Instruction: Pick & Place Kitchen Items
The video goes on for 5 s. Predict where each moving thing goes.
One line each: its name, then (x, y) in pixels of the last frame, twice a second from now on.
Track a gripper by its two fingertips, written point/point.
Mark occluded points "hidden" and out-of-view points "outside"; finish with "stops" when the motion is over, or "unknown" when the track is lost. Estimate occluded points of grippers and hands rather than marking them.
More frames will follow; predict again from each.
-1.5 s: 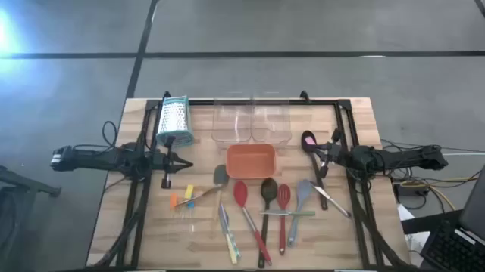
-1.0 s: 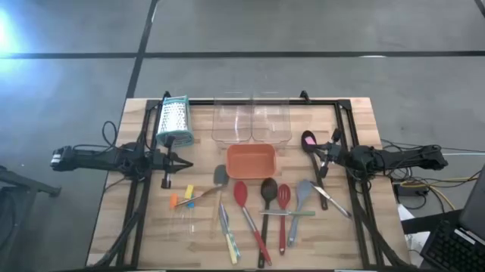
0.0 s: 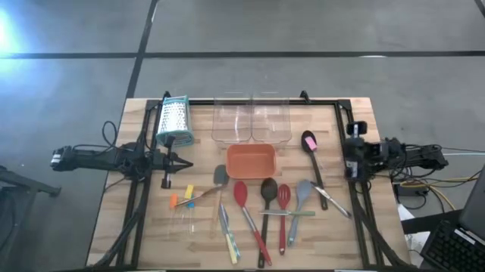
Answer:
silver table knife: (332, 200) (332, 200) (332, 200) (332, 200) (332, 200) (332, 200) (332, 200) (332, 199) (332, 197) (316, 181) (292, 166)
robot's right gripper: (342, 144)/(342, 144) (316, 131)/(316, 131) (304, 170)/(304, 170) (330, 185)/(330, 185) (336, 196)/(338, 192) (331, 201)/(334, 193) (332, 204)/(336, 196) (334, 201)/(336, 196) (334, 199)/(334, 199) (314, 182)/(314, 181) (287, 163)/(288, 162)

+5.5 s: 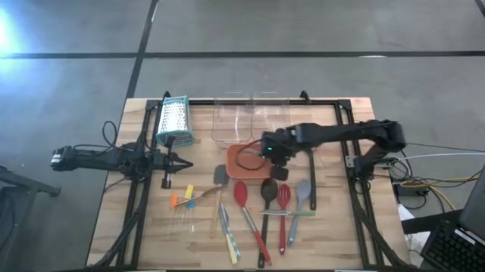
silver table knife: (267, 157) (265, 163) (258, 162) stops
robot's right gripper: (272, 161)/(272, 160) (268, 167)/(268, 166) (261, 166)/(261, 166) (262, 167)/(263, 166) (260, 167)/(261, 164) (256, 163)/(258, 159) (280, 145)/(281, 142) (316, 149)/(318, 146) (318, 154)/(322, 150) stops

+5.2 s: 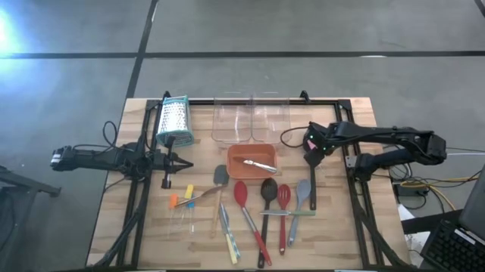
pink basting brush with clear handle: (316, 153) (316, 153) (316, 153) (315, 150) (310, 143) (292, 121) (280, 108) (276, 110) (274, 116) (273, 122) (273, 123)
robot's right gripper: (315, 156)/(319, 153) (313, 158)/(317, 155) (314, 155)/(314, 155) (314, 153)/(314, 153) (310, 145)/(310, 145) (292, 121)/(292, 121) (278, 107)/(278, 107) (274, 112)/(274, 112) (273, 118)/(273, 118) (273, 126)/(273, 126) (273, 126)/(273, 125)

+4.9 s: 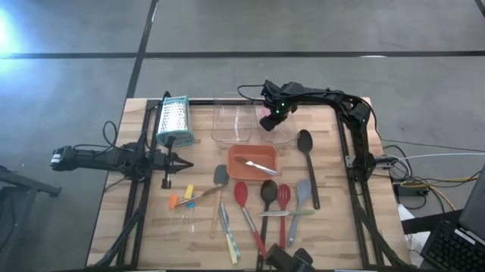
robot's right gripper: (273, 126)/(273, 126) (272, 125)/(273, 125) (269, 125)/(273, 122) (265, 110)/(270, 106) (270, 108)/(273, 104) (280, 144)/(280, 141) (272, 148)/(272, 148) (261, 146)/(261, 146) (254, 138)/(254, 138) (262, 149)/(262, 149) (285, 156)/(285, 156)

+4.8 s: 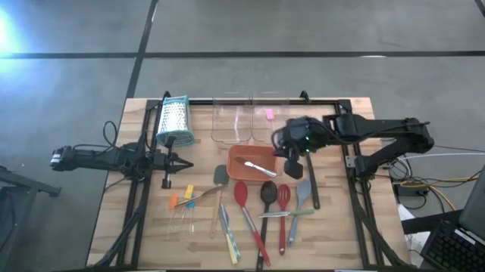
black solid serving spoon: (310, 167) (310, 167) (310, 167) (310, 167) (310, 167) (310, 167) (314, 163) (312, 143) (300, 138) (286, 138) (268, 143)
robot's right gripper: (273, 155)/(273, 155) (302, 147)/(302, 147) (317, 149)/(317, 149) (313, 153)/(316, 151) (307, 161)/(315, 157) (305, 168)/(312, 164) (310, 162)/(312, 161) (311, 145)/(313, 144) (293, 120)/(295, 119) (277, 138)/(278, 135) (263, 149)/(263, 146)

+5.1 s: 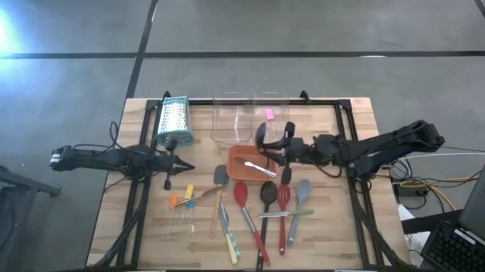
black solid serving spoon: (264, 145) (232, 159) (222, 164) (225, 164) (226, 164) (226, 164) (227, 164) (229, 164) (230, 164) (230, 163) (230, 140)
robot's left gripper: (195, 169)/(195, 169) (194, 153)/(194, 154) (221, 160)/(220, 166) (241, 166)/(239, 172) (243, 168)/(241, 175) (245, 165)/(242, 177) (246, 160)/(244, 173) (253, 162)/(251, 173) (251, 166)/(250, 170) (247, 158)/(247, 163) (240, 129)/(241, 133)
robot's right gripper: (258, 152)/(259, 149) (233, 169)/(233, 165) (228, 170)/(228, 166) (231, 168)/(231, 164) (231, 168)/(231, 165) (231, 168)/(231, 165) (232, 168)/(232, 165) (233, 168)/(233, 164) (233, 169)/(233, 166) (244, 169)/(244, 159) (278, 133)/(284, 129)

